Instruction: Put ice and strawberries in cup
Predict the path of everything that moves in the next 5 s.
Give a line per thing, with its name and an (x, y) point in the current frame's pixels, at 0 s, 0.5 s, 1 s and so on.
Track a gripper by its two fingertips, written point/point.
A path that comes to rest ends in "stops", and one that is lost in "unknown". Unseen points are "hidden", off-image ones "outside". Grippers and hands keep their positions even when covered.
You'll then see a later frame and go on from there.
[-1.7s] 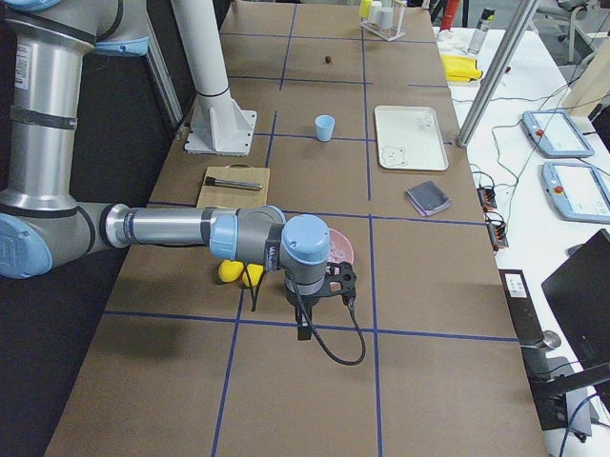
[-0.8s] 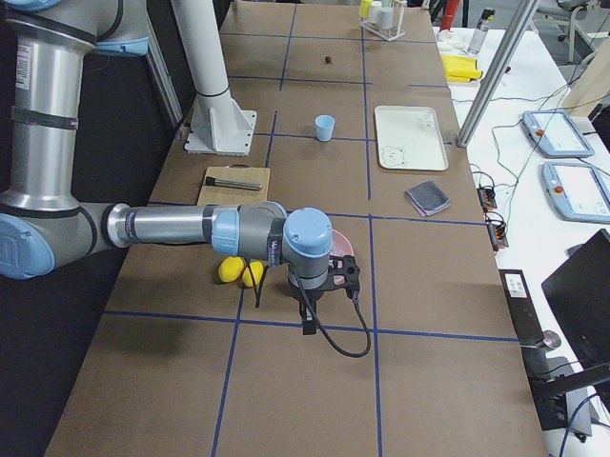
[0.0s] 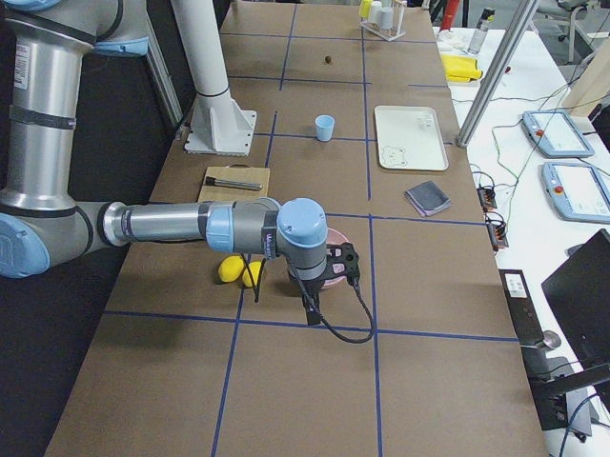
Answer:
robot's right gripper: (307, 284)/(312, 319) (316, 272)/(323, 306) (325, 248)/(333, 278) (324, 241)/(333, 269) (325, 239)/(333, 267) (330, 236)/(336, 263) (331, 240)/(338, 267) (331, 241)/(336, 267) (328, 246)/(333, 269) (326, 248)/(330, 269) (327, 252)/(329, 265)

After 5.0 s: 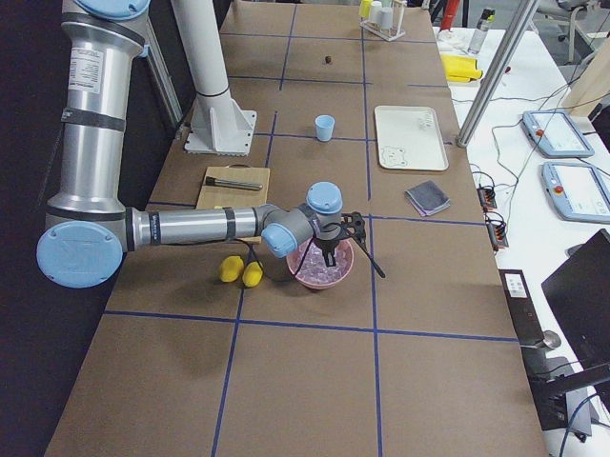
clear ice cube: (331, 266) (339, 249) (348, 232) (353, 209) (348, 163) (340, 137) (331, 128) (322, 119) hidden hidden hidden
robot's right gripper: (327, 252)/(329, 265) (336, 252)/(337, 260) (351, 230)/(353, 238) (351, 193)/(354, 200) (343, 140)/(345, 146) (331, 105)/(331, 110) (323, 106)/(324, 110) (322, 115)/(322, 118) (326, 114)/(326, 118) (326, 113)/(326, 118) (325, 105)/(328, 119)

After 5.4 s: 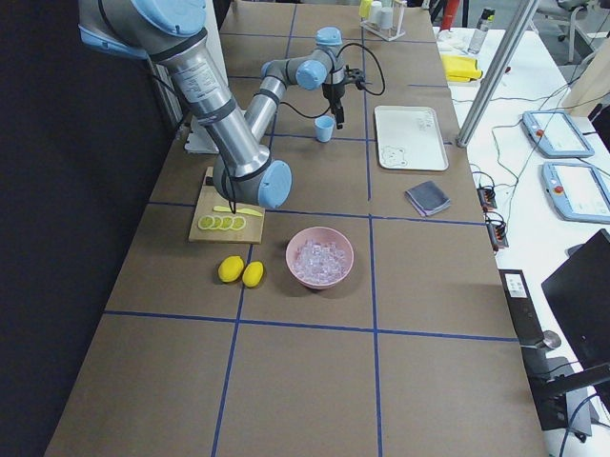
robot's right gripper: (334, 113)/(339, 128) (344, 144)/(356, 160) (341, 184)/(355, 204) (326, 216)/(339, 239) (317, 237)/(328, 261) (321, 244)/(330, 268) (321, 243)/(328, 267) (315, 244)/(321, 266) (312, 249)/(317, 269) stops

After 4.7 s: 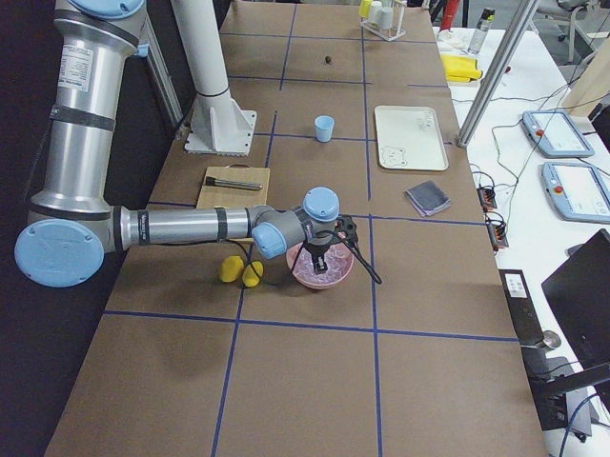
clear ice cube: (320, 271) (320, 270) (320, 269) (324, 259) (330, 240) (334, 206) (336, 169) (336, 140) (330, 129) (324, 118) hidden
robot's right gripper: (312, 251)/(317, 269) (312, 251)/(317, 268) (312, 253)/(316, 266) (313, 253)/(316, 260) (324, 232)/(327, 239) (336, 206)/(339, 213) (341, 164)/(343, 169) (330, 128)/(331, 132) (324, 112)/(325, 116) (323, 112)/(323, 116) (324, 107)/(325, 118)

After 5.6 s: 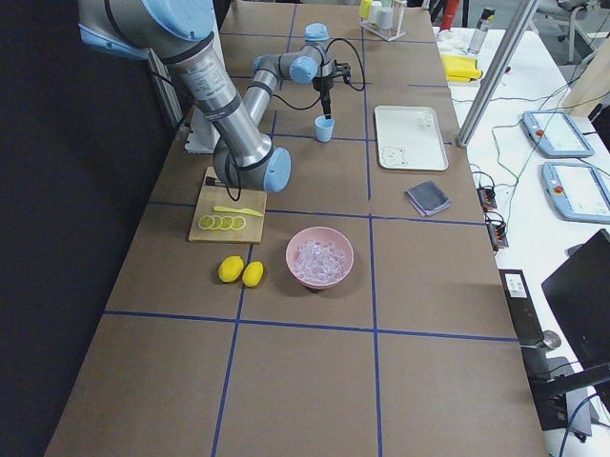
robot's right gripper: (330, 107)/(333, 121) (333, 126)/(339, 142) (336, 152)/(344, 170) (332, 181)/(341, 202) (320, 212)/(331, 235) (324, 228)/(335, 250) (321, 230)/(330, 251) (317, 236)/(325, 256) (315, 240)/(322, 256) (316, 246)/(319, 254) (321, 243)/(323, 249)

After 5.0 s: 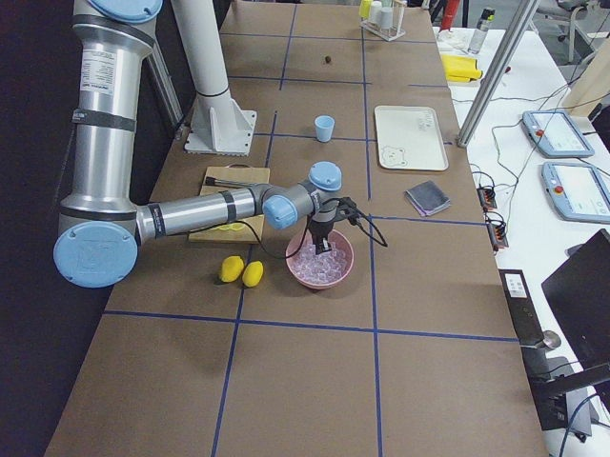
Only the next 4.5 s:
clear ice cube: (322, 253) (343, 216) (343, 184) (341, 154) (335, 129) (323, 114) hidden hidden hidden hidden
robot's right gripper: (321, 243)/(323, 249) (343, 214)/(346, 220) (353, 181)/(357, 187) (344, 140)/(347, 145) (331, 114)/(333, 118) (322, 113)/(323, 116) (323, 117)/(324, 120) (323, 117)/(325, 120) (323, 109)/(327, 120) (339, 108)/(345, 122)

